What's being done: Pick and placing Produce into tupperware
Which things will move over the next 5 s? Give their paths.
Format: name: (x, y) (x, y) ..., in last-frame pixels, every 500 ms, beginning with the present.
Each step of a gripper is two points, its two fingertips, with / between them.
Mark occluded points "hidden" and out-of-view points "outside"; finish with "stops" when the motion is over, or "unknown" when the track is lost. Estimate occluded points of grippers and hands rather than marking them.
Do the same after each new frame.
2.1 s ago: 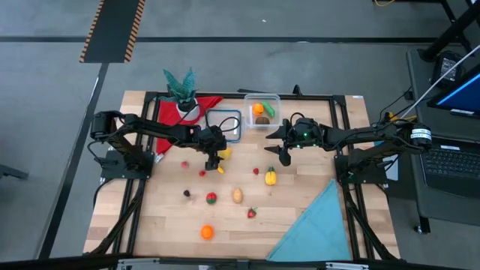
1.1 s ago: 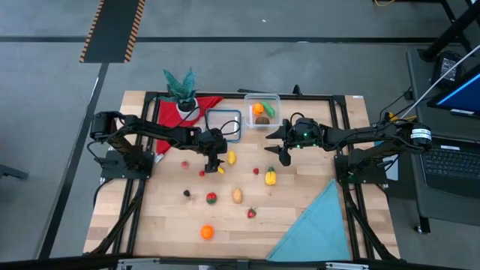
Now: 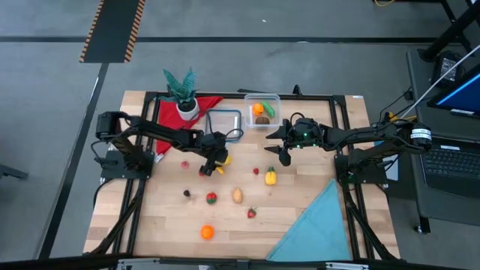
yellow lemon: (226, 159) (224, 161) (223, 161) (223, 161) (223, 160) (227, 154) (227, 150) stops
robot's left gripper: (226, 154)/(221, 166) (229, 155)/(226, 167) (227, 155)/(224, 167) (225, 157)/(223, 166) (224, 156)/(223, 165) (231, 151)/(229, 160) (230, 147)/(228, 156) (234, 148)/(231, 158) stops
robot's right gripper: (265, 148)/(266, 138) (265, 148)/(266, 138) (265, 148)/(266, 138) (265, 148)/(266, 138) (265, 148)/(266, 138) (263, 151)/(263, 139) (260, 151)/(261, 136) (259, 159)/(257, 141) (249, 162)/(246, 145) (237, 158)/(232, 142) (232, 161)/(226, 146)

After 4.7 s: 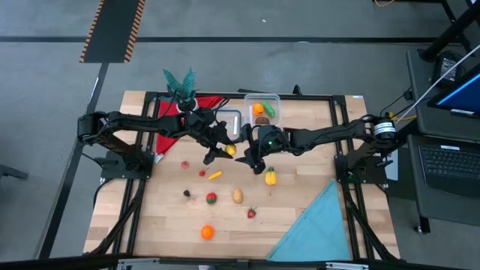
yellow lemon: (230, 149) (230, 150) (231, 150) (232, 151) (232, 150) (232, 148) (232, 146) (232, 142) (243, 134) (263, 130) (281, 130)
robot's left gripper: (235, 148)/(233, 157) (235, 149)/(233, 157) (237, 149)/(234, 158) (236, 150)/(234, 158) (237, 148)/(234, 157) (236, 146)/(233, 157) (229, 141)/(226, 155) (223, 141)/(219, 155) (223, 139)/(220, 153) (226, 134)/(223, 149) (229, 130)/(226, 146)
robot's right gripper: (235, 160)/(230, 145) (232, 160)/(226, 145) (232, 161)/(226, 146) (231, 158)/(227, 148) (231, 158)/(227, 148) (231, 157)/(228, 146) (230, 156)/(227, 146) (230, 148)/(229, 137) (239, 139)/(239, 128) (258, 135)/(259, 124) (275, 135)/(277, 125)

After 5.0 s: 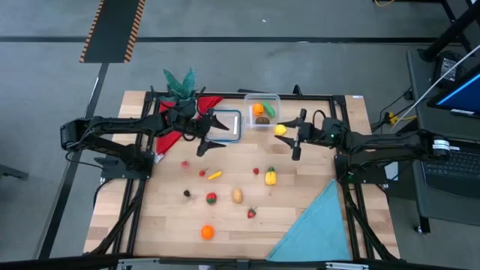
yellow lemon: (281, 130) (285, 130) (287, 124) (286, 118) (285, 112) (276, 104) (267, 99) (264, 99) (262, 102) (259, 105) (258, 107)
robot's right gripper: (275, 135)/(277, 125) (279, 135)/(282, 125) (281, 128)/(285, 119) (284, 123)/(290, 115) (280, 117)/(285, 109) (271, 110)/(276, 103) (261, 102)/(267, 95) (259, 107)/(264, 100) (254, 115)/(258, 108) stops

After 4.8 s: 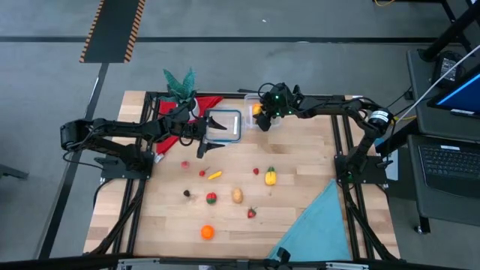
yellow lemon: (258, 107) (257, 107) (256, 107) (255, 108) (252, 111) (251, 116) (251, 119) hidden hidden hidden (251, 120)
robot's left gripper: (227, 130)/(225, 145) (227, 130)/(225, 145) (227, 130)/(225, 145) (227, 130)/(225, 145) (226, 130)/(225, 145) (226, 129)/(225, 145) (226, 129)/(225, 144) (220, 128)/(221, 142) (203, 136)/(206, 151) (184, 150)/(188, 163) (178, 152)/(183, 165)
robot's right gripper: (254, 116)/(258, 110) (253, 116)/(257, 110) (251, 113)/(255, 106) (250, 116)/(254, 110) (250, 117)/(254, 111) (250, 119)/(255, 110) (247, 113)/(252, 105) (243, 116)/(248, 106) (250, 125)/(253, 113) (259, 137)/(261, 124) (258, 141)/(260, 128)

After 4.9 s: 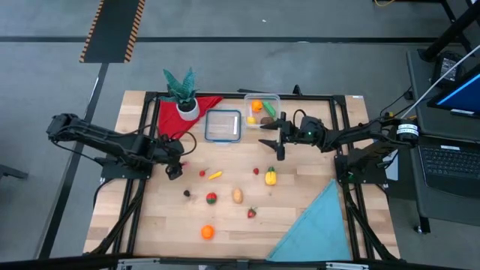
small pink peach: (185, 164) hidden hidden hidden hidden hidden hidden hidden hidden (233, 138) (236, 138)
robot's left gripper: (178, 151)/(184, 164) (177, 155)/(182, 169) (179, 158)/(183, 172) (182, 160)/(186, 173) (183, 162)/(186, 173) (185, 166)/(187, 172) (190, 167)/(192, 171) (192, 168)/(192, 169) (210, 156)/(211, 156) (231, 142)/(231, 142) (239, 139)/(239, 140)

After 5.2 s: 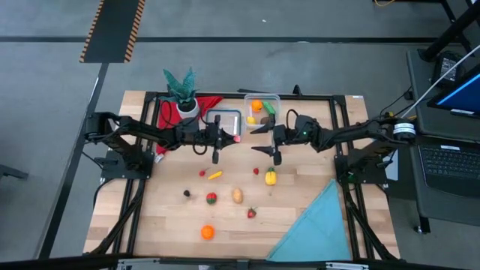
small pink peach: (237, 139) (237, 140) (237, 141) (237, 141) (237, 141) (237, 141) (237, 141) (238, 141) (239, 140) (242, 136) (251, 125)
robot's left gripper: (240, 140)/(240, 140) (240, 142)/(240, 142) (240, 143)/(240, 143) (240, 142)/(240, 143) (240, 143)/(240, 144) (240, 143)/(240, 143) (240, 143)/(240, 144) (240, 142)/(240, 145) (240, 140)/(240, 144) (235, 140)/(235, 143) (230, 136)/(230, 138)
robot's right gripper: (251, 148)/(250, 134) (237, 148)/(236, 134) (235, 147)/(234, 135) (235, 144)/(234, 138) (235, 144)/(234, 136) (235, 145)/(234, 137) (235, 144)/(234, 138) (235, 142)/(234, 139) (235, 141)/(235, 138) (238, 138)/(238, 135) (251, 126)/(251, 124)

